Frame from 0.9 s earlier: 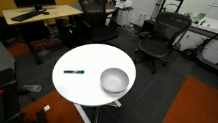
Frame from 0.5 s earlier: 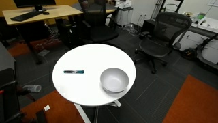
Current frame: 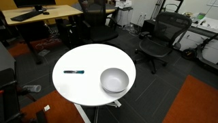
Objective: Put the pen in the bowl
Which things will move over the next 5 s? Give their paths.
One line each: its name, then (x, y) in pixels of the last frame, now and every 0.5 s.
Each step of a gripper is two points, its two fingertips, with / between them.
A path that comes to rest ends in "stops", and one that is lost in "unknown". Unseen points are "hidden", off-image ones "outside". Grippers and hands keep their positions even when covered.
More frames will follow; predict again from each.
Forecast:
gripper: (8, 33)/(1, 18) (27, 39)/(25, 26) (36, 49)/(37, 36) (49, 57)/(50, 45) (60, 62)/(63, 51) (66, 66)/(70, 56) (69, 70)/(72, 60) (73, 73)/(76, 63) (74, 75)/(76, 66) (75, 76)/(77, 67) (77, 75)/(78, 71)

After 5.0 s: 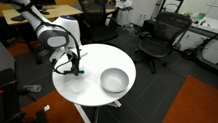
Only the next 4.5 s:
black and teal pen: (74, 72) (75, 72) (79, 68) (82, 59) (92, 60) (103, 61) (114, 63) (115, 69) (114, 77) (114, 85)
gripper: (77, 75)/(78, 71) (78, 73)/(78, 72) (83, 69)/(83, 67) (87, 61)/(87, 59) (97, 54)/(97, 53) (110, 56)/(110, 54) (119, 64)/(118, 62) (120, 70)/(119, 68) (120, 75)/(118, 71) (122, 74)/(118, 65)

